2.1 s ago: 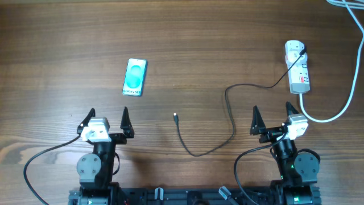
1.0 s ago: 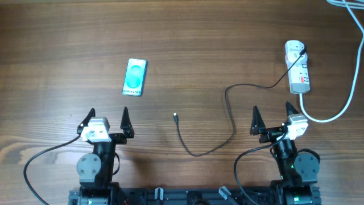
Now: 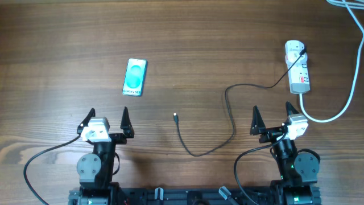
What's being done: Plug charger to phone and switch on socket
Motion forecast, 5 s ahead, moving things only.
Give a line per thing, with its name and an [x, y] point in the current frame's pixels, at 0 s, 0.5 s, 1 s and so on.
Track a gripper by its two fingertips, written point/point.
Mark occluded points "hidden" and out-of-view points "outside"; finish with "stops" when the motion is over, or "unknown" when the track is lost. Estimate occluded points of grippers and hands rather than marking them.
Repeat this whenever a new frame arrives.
robot's left gripper: [94, 110]/[125, 109] [94, 110]/[125, 109] [93, 108]/[125, 108] [101, 107]/[130, 104] [124, 86]/[134, 82] [123, 89]/[123, 89] [117, 99]/[117, 99] [104, 98]/[131, 87] [118, 78]/[143, 72] [123, 81]/[147, 76] [123, 82]/[147, 78]
robot's right gripper: [255, 107]/[285, 102] [255, 107]/[285, 102] [255, 107]/[285, 102] [255, 107]/[285, 102] [255, 107]/[285, 102] [253, 113]/[280, 104] [247, 93]/[274, 88] [243, 98]/[269, 92] [233, 94]/[253, 105] [230, 90]/[248, 104] [231, 86]/[249, 99]

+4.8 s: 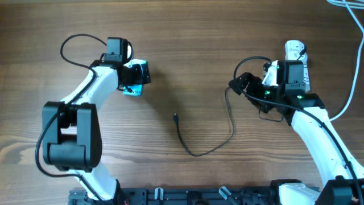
blue-screen Galaxy phone: [135, 77] [135, 77] [137, 84] [139, 91] [141, 97] [142, 97] [145, 99] [157, 103] [171, 103] [178, 97] [176, 79]
robot's left gripper: [123, 80]/[147, 76] [122, 78]/[144, 74] [132, 85]/[154, 84] [133, 97]/[151, 94] [130, 94]/[155, 90] [133, 93]/[152, 89] [136, 96]/[152, 93] [150, 100]/[165, 96] [166, 101]/[178, 95] [174, 99]/[187, 94] [185, 67]/[190, 67]
robot's right gripper: [231, 83]/[248, 96] [231, 89]/[249, 103] [231, 95]/[249, 109] [231, 98]/[250, 113] [226, 103]/[246, 116] [202, 104]/[223, 111] [201, 104]/[221, 110] [191, 103]/[208, 103] [178, 108]/[192, 108] [182, 111]/[182, 111] [180, 83]/[180, 83]

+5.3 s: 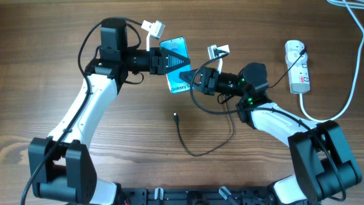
blue-screen Galaxy phone: [176, 65] [178, 57] [177, 55] [169, 73] [161, 92] [153, 111] [150, 116] [148, 111] [141, 103] [133, 93] [133, 93]
robot's left gripper: [184, 60]/[188, 61] [186, 48]/[187, 49] [185, 48]/[186, 48] [179, 62]/[179, 62] [145, 91]/[145, 91] [148, 111]/[149, 111] [149, 109]/[149, 109] [150, 110]/[150, 109] [133, 93]/[133, 93] [133, 87]/[133, 87] [132, 87]/[133, 87]
robot's right gripper: [181, 75]/[181, 75] [183, 66]/[183, 66] [181, 66]/[181, 66] [177, 82]/[181, 82] [178, 114]/[193, 118] [178, 112]/[198, 116] [179, 112]/[198, 116] [182, 112]/[197, 115] [176, 124]/[192, 122] [177, 127]/[179, 126] [196, 118]/[196, 118]

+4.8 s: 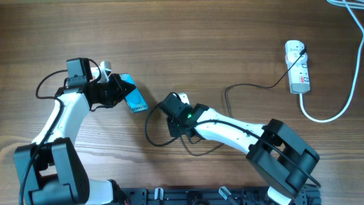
blue-screen Galaxy phone: [133, 93] [133, 93] [133, 93] [133, 92] [133, 92] [133, 91] [133, 91] [133, 91] [134, 90] [138, 86] [139, 87]
black charger cable: [230, 114] [233, 113] [233, 113] [231, 113] [231, 113] [231, 113] [230, 113] [230, 113] [229, 113] [223, 114] [218, 110]
robot's left gripper: [133, 87]/[133, 87] [133, 87]/[133, 87] [133, 87]/[133, 87] [133, 87]/[133, 87] [132, 86]/[133, 85] [133, 85]/[133, 85] [133, 85]/[133, 85] [134, 85]/[134, 85] [134, 85]/[134, 85] [142, 78]/[142, 77] [144, 80]/[144, 80]
robot's right gripper: [180, 125]/[180, 125] [188, 119]/[193, 119] [176, 119]/[192, 118] [181, 117]/[181, 117] [180, 117]/[181, 117] [175, 114]/[186, 115] [178, 126]/[187, 126] [180, 124]/[183, 124] [182, 121]/[182, 121] [163, 133]/[163, 133] [153, 123]/[154, 123]

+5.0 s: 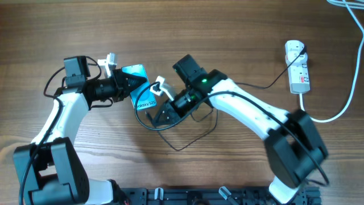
blue-screen Galaxy phone: [139, 87] [141, 91] [144, 91] [145, 90] [145, 89] [144, 88] [155, 87] stops
robot's left gripper: [144, 80]/[144, 80] [145, 84]/[145, 84] [149, 84]/[149, 84] [149, 83]/[149, 83] [150, 82]/[150, 82] [149, 81]/[149, 80] [161, 80]/[161, 80] stops
robot's right gripper: [153, 123]/[154, 123] [161, 121]/[161, 121] [161, 127]/[161, 127] [157, 127]/[157, 127] [158, 128]/[158, 128] [159, 129]/[159, 128] [161, 127]/[161, 127] [164, 130]/[164, 130] [162, 128]/[163, 128] stops

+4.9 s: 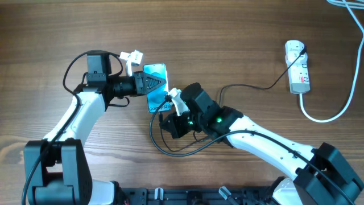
blue-screen Galaxy phone: [157, 88] [157, 88] [148, 84] [146, 84] [146, 84] [145, 84] [145, 84] [146, 85] [145, 84] [147, 83] [149, 83]
black charger cable: [221, 110] [221, 110] [226, 114] [243, 113] [249, 113] [248, 114] [248, 114] [249, 114] [239, 112] [223, 110] [221, 110]
robot's left gripper: [163, 81]/[163, 81] [163, 81]/[163, 81] [153, 77]/[153, 77] [150, 77]/[150, 77] [150, 77]/[150, 77] [150, 77]/[150, 77] [150, 77]/[150, 77] [150, 77]/[150, 77] [149, 76]/[149, 76] [151, 75]/[151, 75] [157, 76]/[157, 76]
robot's right gripper: [162, 125]/[162, 125] [161, 126]/[161, 126] [177, 133]/[177, 133] [219, 125]/[219, 125] [211, 125]/[224, 125] [207, 133]/[217, 133] [209, 133]/[216, 132] [213, 131]/[214, 131] [187, 126]/[187, 126] [163, 130]/[163, 130] [162, 127]/[162, 127]

